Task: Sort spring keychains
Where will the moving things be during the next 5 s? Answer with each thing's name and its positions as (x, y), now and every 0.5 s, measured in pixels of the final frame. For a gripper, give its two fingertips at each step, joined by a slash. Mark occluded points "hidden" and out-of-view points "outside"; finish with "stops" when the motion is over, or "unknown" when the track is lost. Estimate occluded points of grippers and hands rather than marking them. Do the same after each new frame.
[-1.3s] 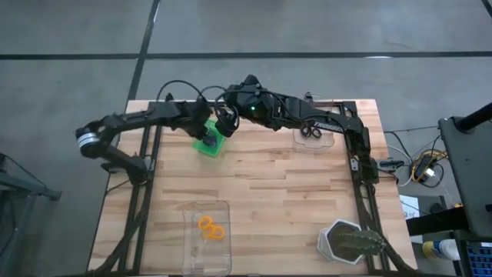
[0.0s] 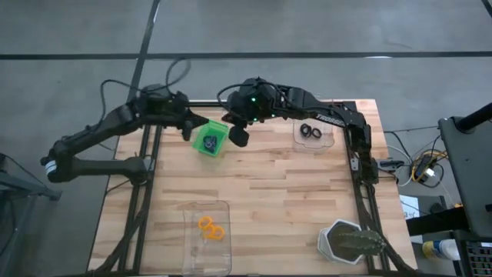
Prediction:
robot's left gripper: (208, 120)/(208, 120) (191, 114)/(191, 114) (179, 118)/(179, 118) (183, 131)/(183, 131) (182, 140)/(182, 140) (179, 150)/(179, 150) (184, 138)/(184, 138) (191, 142)/(191, 142) stops
robot's right gripper: (223, 119)/(223, 119) (218, 126)/(218, 126) (232, 127)/(232, 127) (270, 136)/(270, 136) (290, 148)/(290, 148) (301, 153)/(301, 153) (308, 163)/(308, 163) stops

